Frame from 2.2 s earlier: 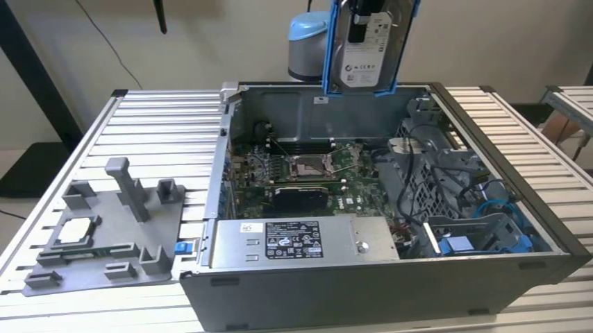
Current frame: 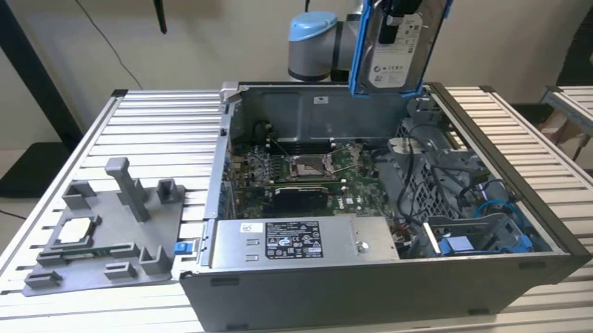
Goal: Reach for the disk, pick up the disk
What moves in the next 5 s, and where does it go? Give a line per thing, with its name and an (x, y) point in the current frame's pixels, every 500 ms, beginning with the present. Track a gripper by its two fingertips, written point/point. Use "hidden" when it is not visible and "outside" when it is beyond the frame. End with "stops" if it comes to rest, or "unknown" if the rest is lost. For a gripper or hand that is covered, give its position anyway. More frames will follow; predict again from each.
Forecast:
hard disk in blue caddy: (398, 38) (402, 41) (406, 44) (409, 46) (413, 49) (418, 51) (423, 53) (427, 55) (432, 56) (438, 59) (444, 61)
gripper: (379, 39)/(379, 39) (385, 43)/(385, 43) (388, 48)/(388, 48) (390, 50)/(390, 50) (392, 52)/(392, 52) (396, 53)/(396, 53) (401, 55)/(401, 55) (405, 57)/(405, 57) (409, 58)/(409, 58) (415, 60)/(415, 60) (421, 63)/(421, 63)

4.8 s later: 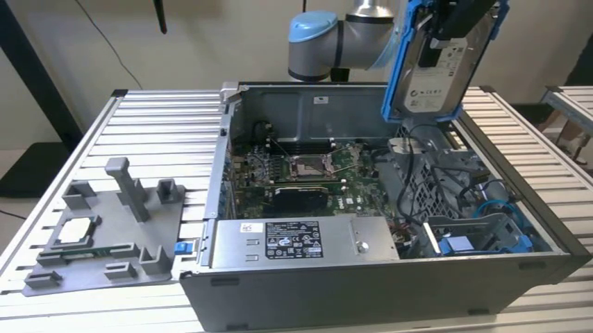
hard disk in blue caddy: (442, 60) (448, 62) (454, 64) (460, 66) (465, 68) (472, 70) (479, 74) (486, 82) (495, 91) (505, 101) (515, 113)
gripper: (418, 62)/(418, 62) (424, 64)/(424, 64) (429, 66)/(429, 66) (436, 68)/(436, 68) (440, 69)/(440, 69) (447, 71)/(447, 71) (453, 74)/(453, 74) (460, 83)/(460, 83) (470, 93)/(470, 93) (479, 102)/(479, 102) (491, 114)/(491, 114)

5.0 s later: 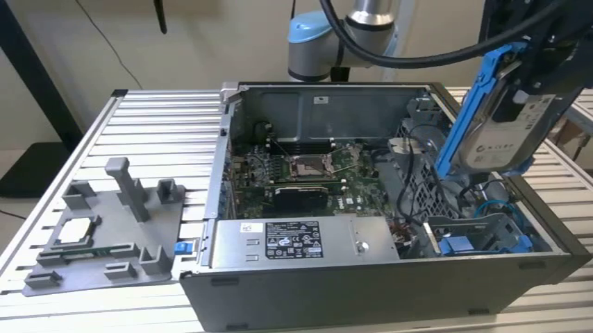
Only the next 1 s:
hard disk in blue caddy: (515, 113) (523, 126) (531, 139)
gripper: (491, 114)/(491, 114) (503, 125)/(503, 125) (512, 141)/(512, 141)

